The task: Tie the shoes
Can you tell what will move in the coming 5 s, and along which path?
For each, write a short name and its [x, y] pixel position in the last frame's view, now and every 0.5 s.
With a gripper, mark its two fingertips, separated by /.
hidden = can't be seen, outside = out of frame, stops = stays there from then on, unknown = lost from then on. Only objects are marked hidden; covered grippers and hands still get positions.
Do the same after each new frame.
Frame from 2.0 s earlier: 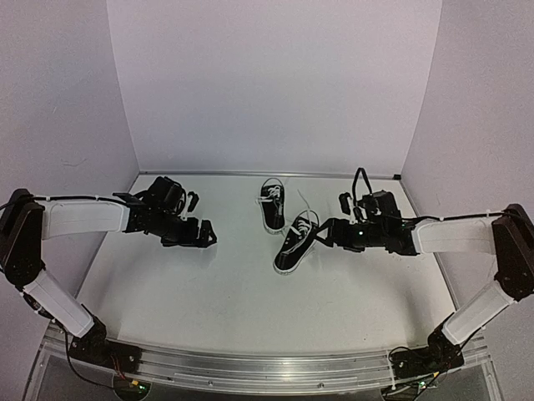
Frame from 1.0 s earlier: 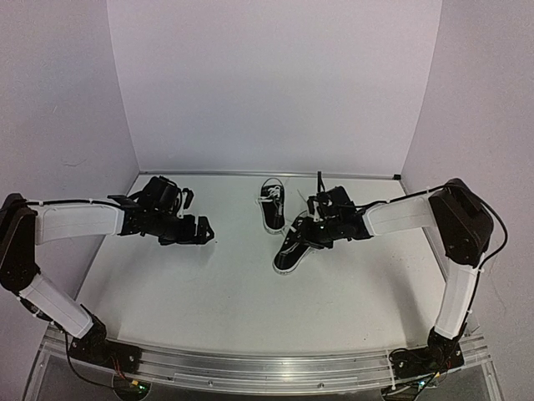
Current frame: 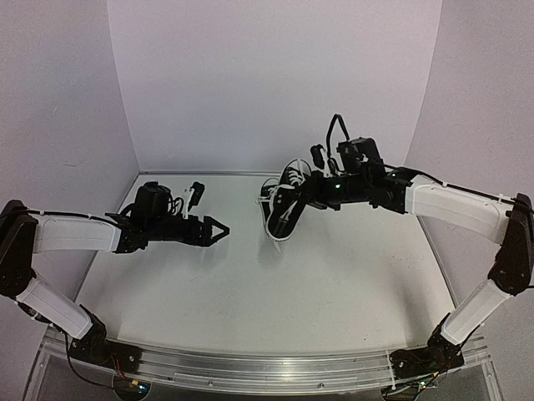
black sneaker with white laces: [289, 200] [281, 188] [266, 183] [264, 181] [275, 236] [263, 287] stops
left gripper: [229, 233]/[229, 229] [249, 245]/[236, 231] [260, 243]/[247, 230] [252, 235]/[250, 231] [226, 232]/[225, 229] [210, 268]/[210, 265] [206, 269]/[205, 265] [201, 269]/[200, 266] stops
right gripper: [296, 195]/[298, 190] [288, 181]/[290, 176] [278, 174]/[279, 169] [276, 173]/[278, 168] [281, 229]/[283, 224] [269, 274]/[269, 269] [258, 270]/[255, 265] [247, 267]/[241, 262] [247, 260]/[241, 255] [251, 251]/[247, 248] [265, 252]/[263, 250]

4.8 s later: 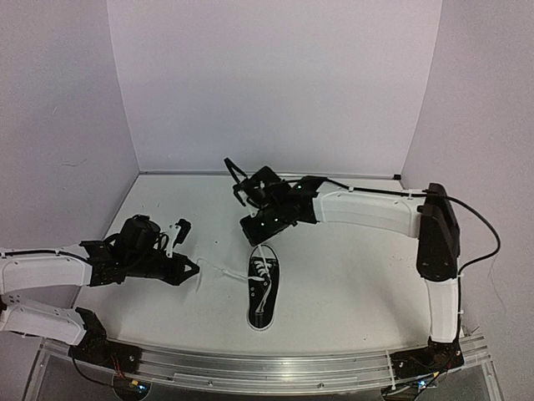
left gripper: [199, 271]/[199, 267] [201, 269]/[201, 266] [204, 271]/[204, 268] [205, 271]/[205, 268] [205, 272]/[205, 270] [205, 272]/[205, 270] [203, 262]/[203, 259] [201, 252]/[201, 249] [200, 248]/[200, 244] stops
right gripper: [254, 246]/[251, 243] [289, 265]/[286, 263] [295, 267]/[287, 260] [286, 268]/[278, 260] [281, 267]/[277, 262] [286, 262]/[284, 259] [270, 248]/[268, 245] [254, 234]/[253, 231] [232, 232]/[231, 229] [229, 224]/[229, 221] [228, 226]/[227, 223]

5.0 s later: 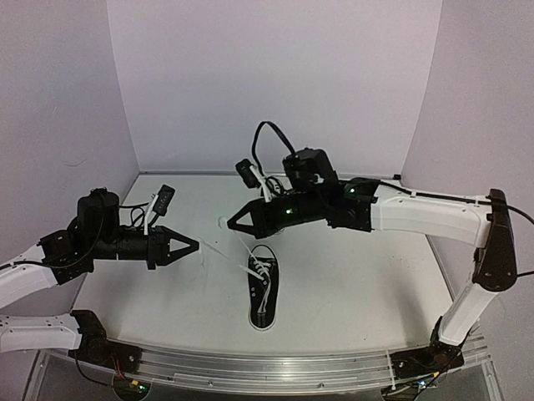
left gripper: [199, 247]/[199, 243] [198, 258]/[197, 253] [209, 267]/[209, 263] [222, 269]/[222, 266] [222, 260]/[222, 257] [214, 262]/[217, 257] [213, 267]/[222, 263] [213, 268]/[223, 265] [215, 267]/[222, 266] [221, 266]/[224, 264] [229, 261]/[229, 258]
right gripper: [228, 226]/[227, 223] [211, 280]/[209, 277] [234, 261]/[232, 258] [257, 255]/[253, 249] [265, 265]/[258, 256] [265, 265]/[258, 256] [265, 264]/[257, 255] [264, 264]/[257, 255] [263, 265]/[256, 256] [257, 269]/[252, 261] [257, 268]/[253, 262]

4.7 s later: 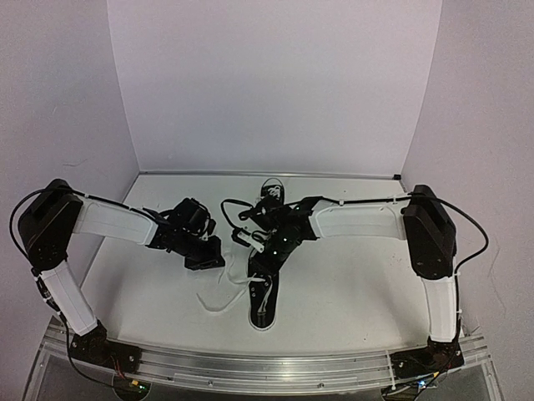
left gripper: [224, 266]/[224, 263] [232, 259]/[232, 256] [240, 252]/[239, 248] [247, 249]/[246, 246] [259, 254]/[258, 251] [264, 255]/[263, 253] [261, 264]/[261, 260] [262, 266]/[261, 262] [262, 267]/[261, 264] [260, 268]/[260, 263] [253, 271]/[258, 262]
right gripper: [255, 270]/[251, 263] [257, 268]/[253, 262] [259, 265]/[256, 260] [261, 261]/[258, 255] [263, 263]/[259, 258] [264, 265]/[260, 259] [265, 265]/[261, 260] [265, 273]/[263, 268] [261, 281]/[259, 277] stops

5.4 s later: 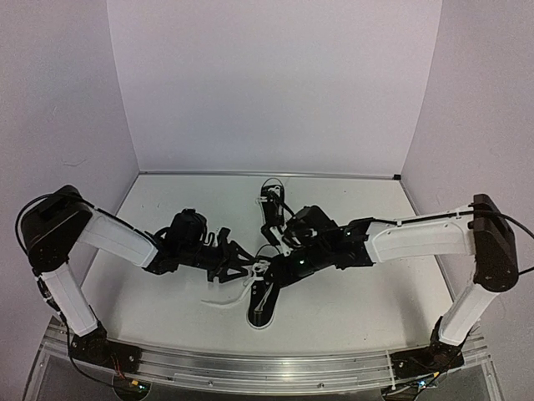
left gripper: [248, 273]/[255, 261] [219, 267]/[221, 263] [214, 304]/[223, 301] [209, 310]/[220, 306] [210, 310]/[220, 306] [216, 305]/[221, 302] [214, 292]/[217, 290] [193, 267]/[195, 261] [178, 261]/[178, 255] [166, 268]/[171, 263] [169, 273]/[174, 267]
right gripper: [265, 279]/[264, 275] [290, 294]/[289, 291] [295, 300]/[292, 294] [279, 285]/[277, 280] [280, 283]/[278, 278] [285, 282]/[283, 278] [289, 281]/[286, 278] [323, 272]/[322, 268] [356, 283]/[355, 280] [377, 286]/[375, 283] [383, 292]/[381, 289]

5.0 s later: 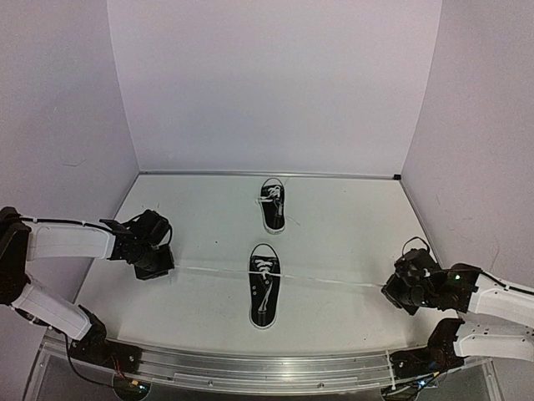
left gripper: [169, 273]/[174, 267] [172, 275]/[174, 270] [180, 276]/[183, 273] [185, 258]/[193, 252] [210, 247]/[214, 241] [224, 252]/[229, 247] [228, 288]/[236, 284] [237, 290]/[243, 288] [239, 286]/[242, 284] [250, 273]/[251, 271] [261, 268]/[262, 266]
right gripper: [383, 292]/[381, 289] [381, 291]/[379, 288] [359, 291]/[357, 287] [345, 274]/[337, 264] [329, 242]/[322, 232] [305, 222]/[303, 217] [299, 227]/[297, 223] [299, 230]/[298, 226] [301, 231]/[299, 226] [292, 241]/[291, 237] [280, 255]/[279, 250]

